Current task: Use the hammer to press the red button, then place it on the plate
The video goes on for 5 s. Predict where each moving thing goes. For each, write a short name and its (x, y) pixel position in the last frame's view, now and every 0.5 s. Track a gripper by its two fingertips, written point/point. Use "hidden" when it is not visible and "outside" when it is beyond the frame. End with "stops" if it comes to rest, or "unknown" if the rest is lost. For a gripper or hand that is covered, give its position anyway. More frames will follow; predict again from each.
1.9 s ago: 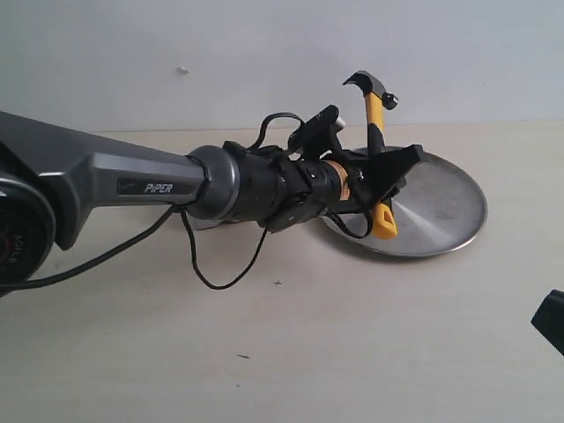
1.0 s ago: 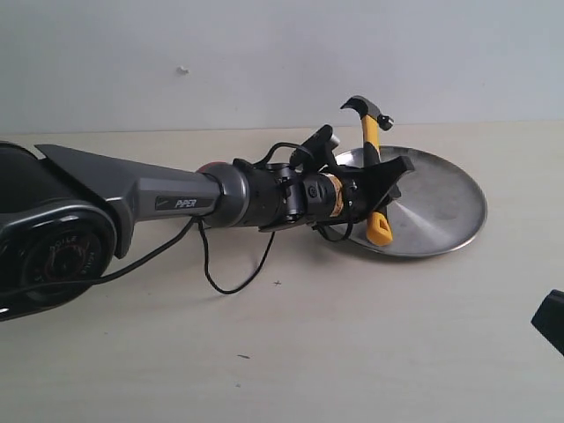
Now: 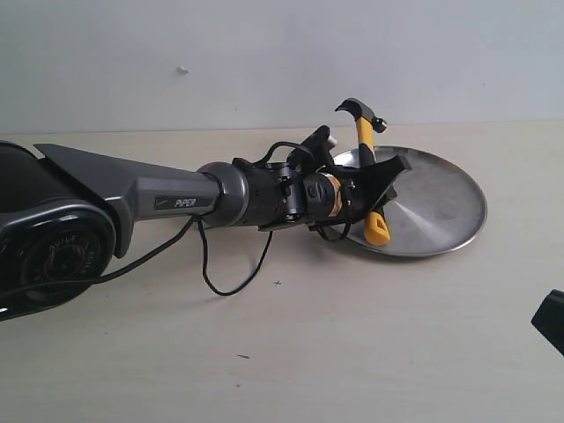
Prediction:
yellow and black claw hammer: (369, 168) (371, 154) (389, 163) (388, 164) (391, 164) (403, 140) (408, 141) (415, 129) (413, 123) (411, 119) (419, 111)
robot's left gripper: (383, 200)/(396, 191) (380, 190)/(394, 181) (401, 192)/(414, 184) (400, 193)/(414, 184) (404, 193)/(418, 184) (414, 165)/(430, 156) (409, 178)/(426, 174) (411, 160)/(429, 160) (412, 162)/(430, 162) (402, 156)/(420, 157) (419, 153)/(434, 150)

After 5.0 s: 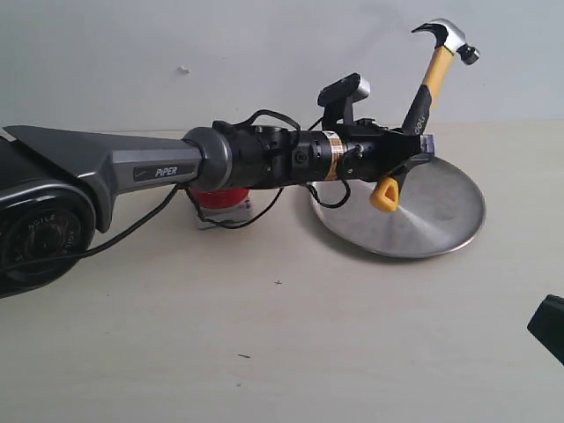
yellow and black claw hammer: (419, 111) (421, 79) (423, 47) (391, 64) (353, 128) (374, 143) (380, 149) (381, 160) (382, 164) (383, 170) (386, 168)
robot's left gripper: (419, 153)/(434, 150) (383, 141)/(400, 139) (366, 75)/(382, 82) (339, 87)/(352, 102) (374, 149)/(389, 141) (394, 169)/(407, 157) (396, 175)/(409, 164) (395, 186)/(408, 175) (396, 188)/(413, 174) (400, 191)/(424, 171) (401, 191)/(426, 169)

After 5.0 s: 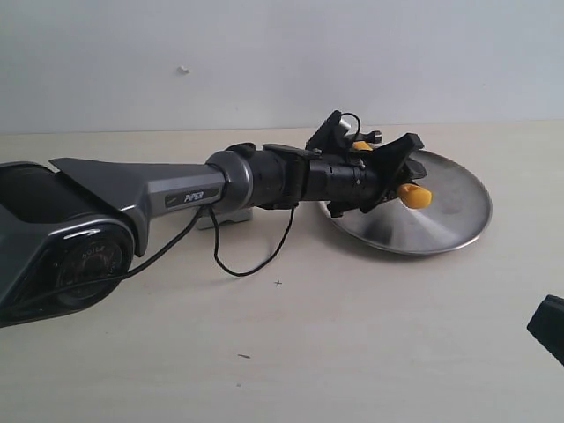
yellow and black claw hammer: (386, 168) (388, 178) (390, 187) stops
robot's left gripper: (401, 191)/(426, 169) (398, 198)/(422, 175) (399, 216)/(423, 193) (434, 131)/(434, 131) (359, 96)/(360, 96) (209, 105)/(210, 105) outside outside outside stops
robot's right gripper: (547, 312)/(547, 312) (547, 312)/(547, 312) (547, 312)/(547, 312) (547, 312)/(547, 312) (547, 312)/(547, 312) (547, 312)/(547, 312) (544, 318)/(544, 317) (543, 319)/(543, 319) (543, 320)/(543, 319) (543, 320)/(543, 319) outside

